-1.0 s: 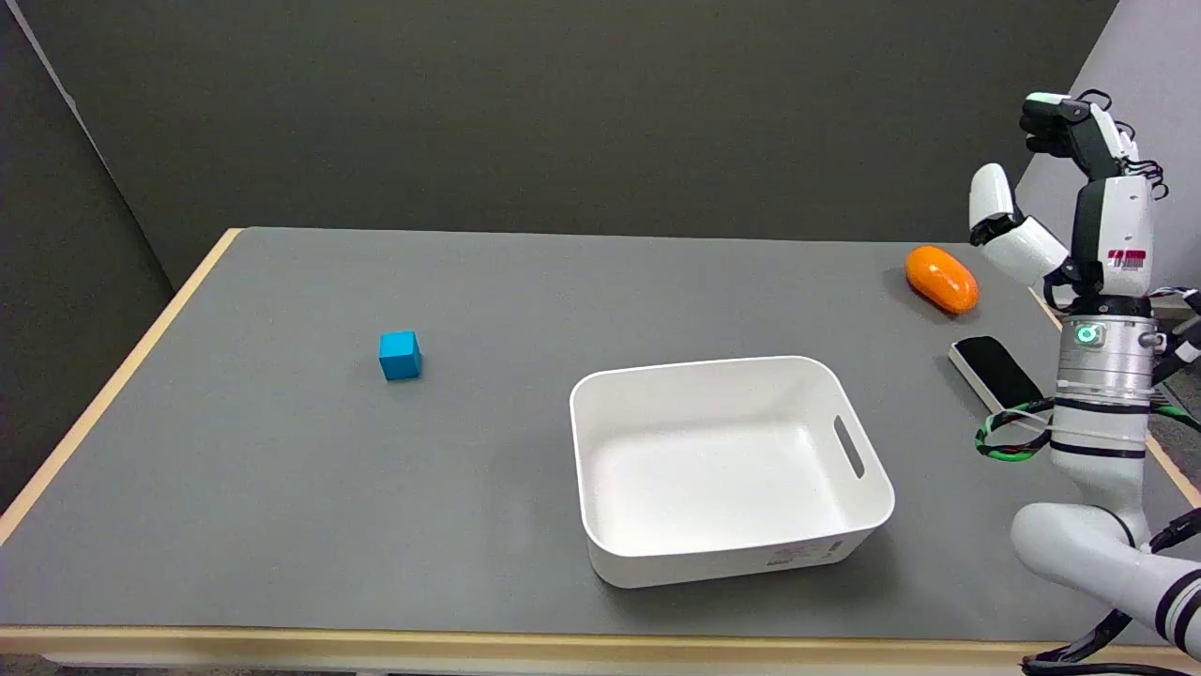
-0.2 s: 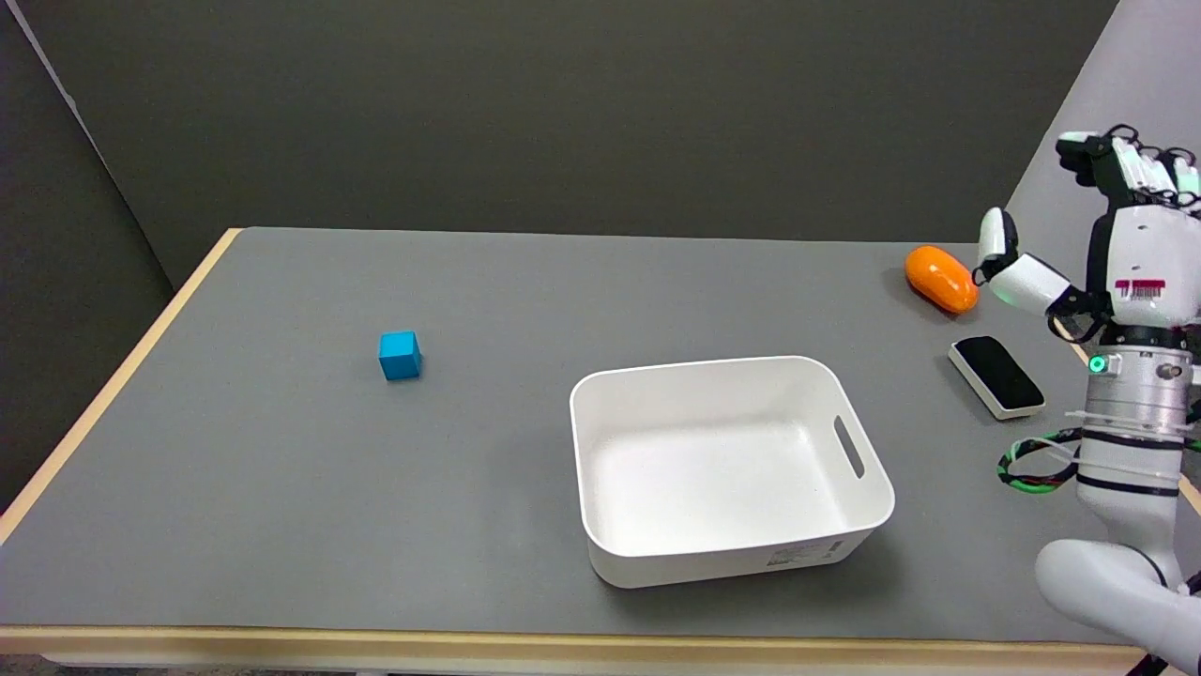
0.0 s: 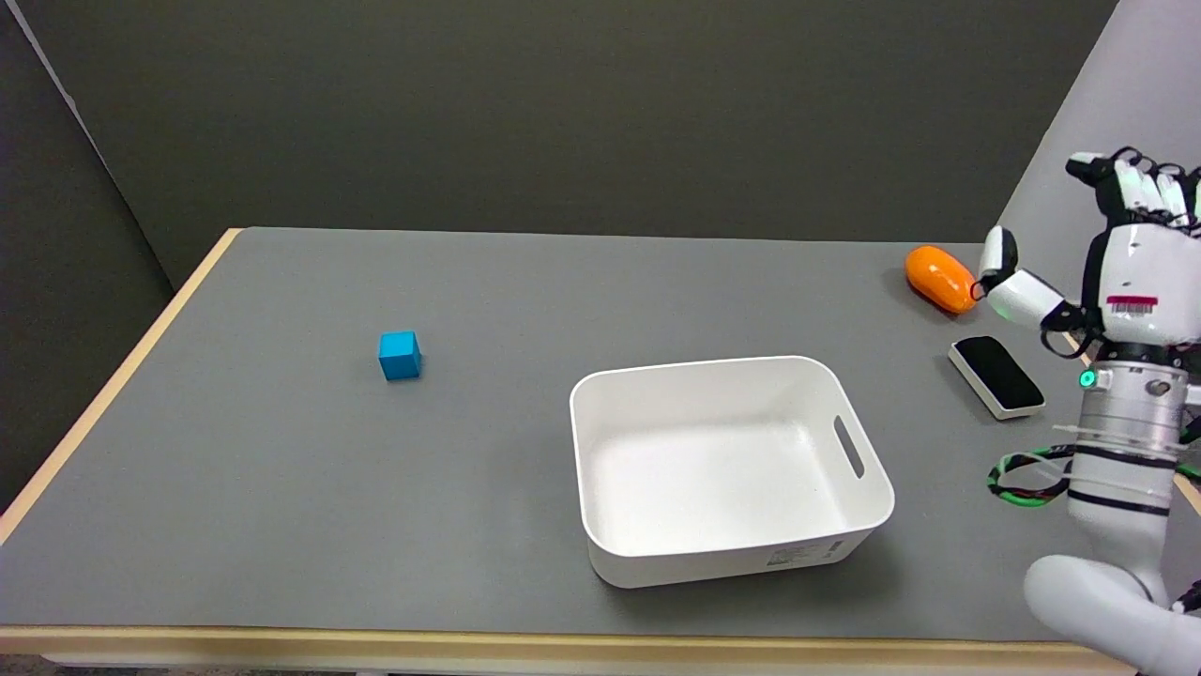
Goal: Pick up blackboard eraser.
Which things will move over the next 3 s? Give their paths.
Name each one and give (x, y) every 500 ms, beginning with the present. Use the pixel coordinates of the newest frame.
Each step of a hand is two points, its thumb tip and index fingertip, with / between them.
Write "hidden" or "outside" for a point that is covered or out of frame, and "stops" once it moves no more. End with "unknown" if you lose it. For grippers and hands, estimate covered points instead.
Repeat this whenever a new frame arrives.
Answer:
white five-fingered robot hand: (996, 231)/(1072, 167) (968, 280)/(1055, 227) (950, 319)/(1038, 284) (951, 346)/(1031, 317) (951, 367)/(1026, 340) (953, 374)/(1025, 345) (956, 380)/(1023, 349)

